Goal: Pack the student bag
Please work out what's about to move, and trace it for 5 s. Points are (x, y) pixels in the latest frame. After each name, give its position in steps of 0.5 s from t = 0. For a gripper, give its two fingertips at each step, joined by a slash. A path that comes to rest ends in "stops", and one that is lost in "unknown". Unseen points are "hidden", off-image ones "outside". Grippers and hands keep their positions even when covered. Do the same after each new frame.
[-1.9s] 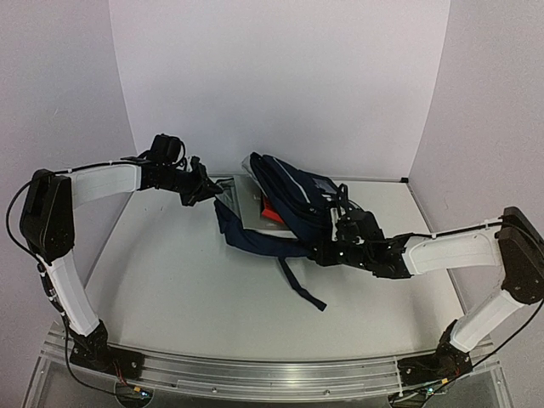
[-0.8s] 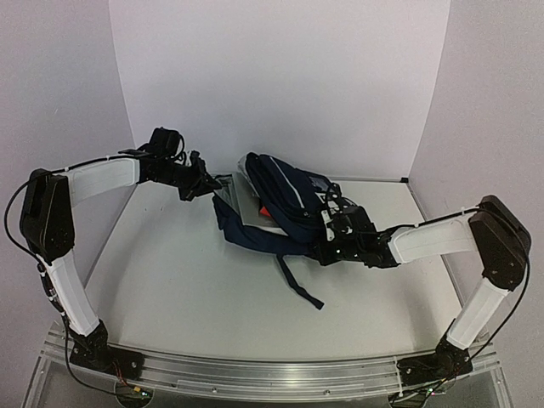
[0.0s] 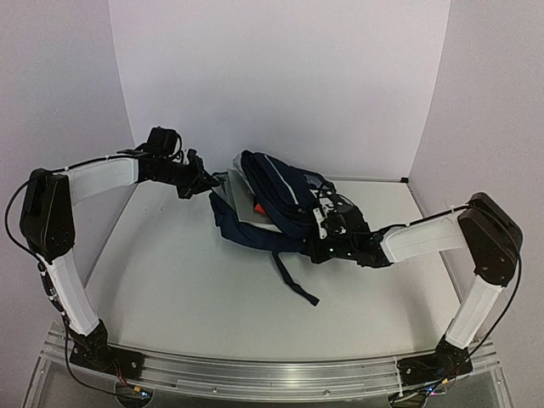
navy blue backpack: (277, 206) (277, 206) (277, 206) (276, 205) (275, 205) (275, 207) (275, 210) (273, 217) (271, 226) (274, 234) (275, 240)
grey notebook: (256, 201) (255, 202) (255, 202) (254, 202) (253, 202) (250, 204) (247, 207) (240, 214) (233, 221) hidden hidden
red case: (264, 207) (263, 207) (263, 207) (262, 207) (259, 207) (255, 210) (252, 212) hidden hidden hidden hidden
left gripper: (219, 182)/(218, 185) (221, 183)/(220, 186) (221, 183)/(220, 186) (221, 183)/(220, 186) (220, 184)/(219, 187) (220, 186)/(219, 190) (222, 189)/(221, 193) (221, 196)/(220, 199) (214, 203)/(213, 206) (215, 200)/(214, 203) (214, 208)/(213, 212)
right gripper: (302, 245)/(303, 253) (289, 245)/(292, 255) (298, 245)/(300, 252) (298, 247)/(300, 252) (293, 246)/(294, 251) (275, 244)/(277, 249) (257, 243)/(259, 248) (241, 245)/(243, 250) (230, 248)/(231, 253) (215, 243)/(217, 248) (212, 242)/(215, 249)

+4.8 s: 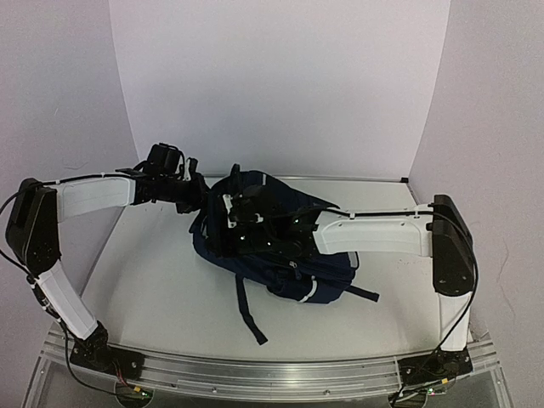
navy blue backpack: (275, 239) (275, 241) (274, 244) (273, 243) (272, 243) (271, 242) (271, 242) (270, 242) (270, 243) (276, 245) (282, 248)
left gripper: (215, 198)/(214, 201) (213, 229)/(212, 234) (212, 261)/(210, 266) (212, 260)/(210, 265) (210, 256)/(208, 260) (206, 249)/(204, 253) (208, 255)/(207, 259) (210, 249)/(208, 254) (203, 243)/(202, 247) (208, 236)/(206, 241) (213, 232)/(212, 236)
right gripper: (207, 240)/(208, 245) (223, 247)/(228, 258) (239, 254)/(249, 272) (241, 253)/(250, 273) (233, 259)/(242, 275) (220, 270)/(226, 280) (213, 270)/(218, 278) (211, 272)/(214, 279) (216, 273)/(219, 279) (239, 271)/(248, 286) (253, 264)/(268, 287)

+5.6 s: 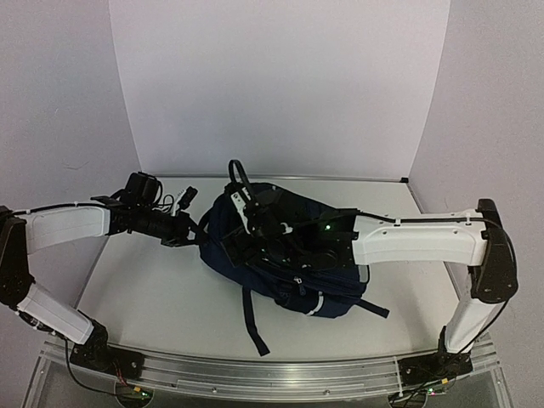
navy blue backpack: (281, 250) (283, 251) (286, 253) (291, 252) (297, 251) (303, 250) (309, 248) (309, 248) (297, 243) (286, 234) (288, 233)
grey notebook: hidden hidden hidden hidden hidden hidden (277, 237) (277, 237) (268, 240) (282, 245) (296, 250)
left gripper: (209, 237)/(207, 241) (211, 239)/(209, 242) (214, 239)/(212, 243) (226, 232)/(223, 236) (242, 221)/(238, 225) (258, 209)/(252, 214) (275, 198)/(267, 203) (271, 201)/(268, 204) (246, 208)/(243, 212) (253, 228)/(248, 235) (247, 232)/(241, 245)
right gripper: (222, 243)/(234, 265) (221, 249)/(234, 271) (232, 256)/(245, 277) (248, 254)/(258, 276) (266, 247)/(273, 272) (284, 240)/(288, 267) (303, 233)/(303, 262) (315, 244)/(315, 269) (309, 235)/(307, 258) (320, 208)/(318, 227) (315, 214)/(315, 235)

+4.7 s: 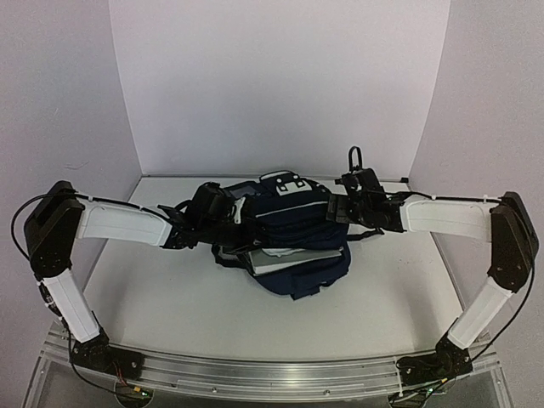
grey notebook: (292, 249) (298, 250) stops
left gripper: (267, 236)/(261, 246) (237, 230)/(231, 244) (233, 248)/(219, 261) (237, 256)/(221, 267) (242, 249)/(233, 257) (249, 249)/(245, 254) (249, 250)/(246, 255) (251, 255)/(247, 259) (259, 261)/(255, 266) (259, 271)/(254, 277) (251, 271)/(248, 277)
right gripper: (329, 200)/(326, 218) (307, 221)/(309, 244) (290, 244)/(299, 265) (283, 255)/(297, 274) (285, 254)/(298, 272) (285, 253)/(298, 272) (286, 253)/(298, 271) (288, 249)/(300, 267) (290, 245)/(302, 261) stops

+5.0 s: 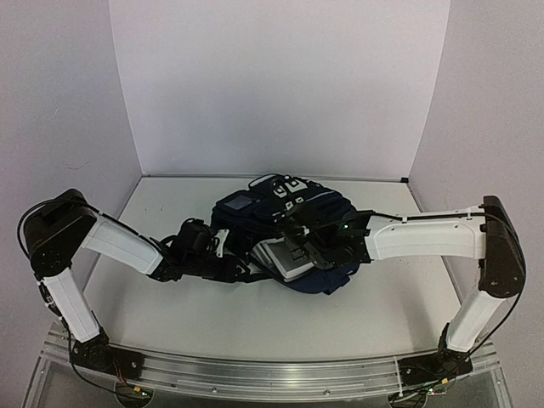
navy blue backpack: (291, 232) (291, 232) (291, 232) (291, 232) (292, 232) (293, 230) (285, 231) (279, 227) (274, 223) (275, 221) (283, 225)
left gripper: (251, 271)/(247, 278) (254, 262)/(251, 266) (254, 262)/(252, 266) (253, 261)/(251, 265) (268, 267)/(265, 271) (286, 269)/(283, 273) (276, 263)/(274, 267) (272, 255)/(269, 259) (268, 248)/(265, 252) (276, 246)/(274, 250) (289, 249)/(284, 255)
right gripper: (287, 243)/(299, 261) (287, 243)/(299, 261) (287, 243)/(299, 261) (287, 243)/(299, 261) (288, 243)/(300, 261) (291, 243)/(302, 262) (301, 238)/(311, 260) (289, 238)/(298, 261) (277, 239)/(286, 261) (290, 235)/(294, 258) (318, 236)/(320, 259)

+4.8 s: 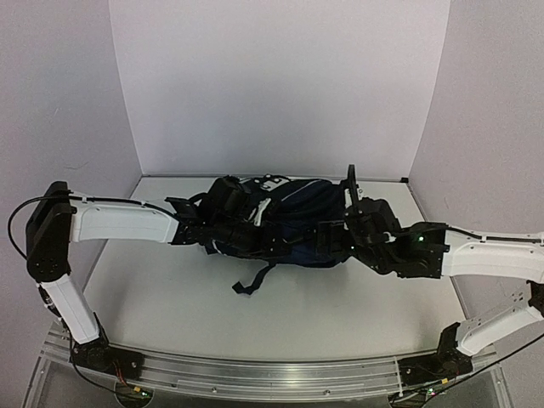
navy blue backpack: (280, 221) (285, 229) (285, 229) (285, 229) (284, 228) (278, 224) (276, 218) (274, 213) (274, 213) (271, 215) (253, 218)
left gripper: (291, 249)/(288, 253) (283, 248)/(277, 258) (227, 252)/(219, 272) (227, 253)/(220, 271) (224, 251)/(222, 261) (217, 233)/(212, 241) (213, 218)/(205, 229) (216, 213)/(208, 227) (233, 229)/(229, 243) (236, 234)/(233, 246) (211, 233)/(207, 242)
right gripper: (316, 229)/(316, 253) (318, 244)/(321, 266) (295, 275)/(298, 293) (284, 278)/(286, 287) (283, 277)/(285, 283) (288, 264)/(290, 270) (287, 252)/(289, 258) (286, 245)/(288, 250) (286, 245)/(287, 250) (296, 243)/(297, 248) (302, 239)/(303, 242)

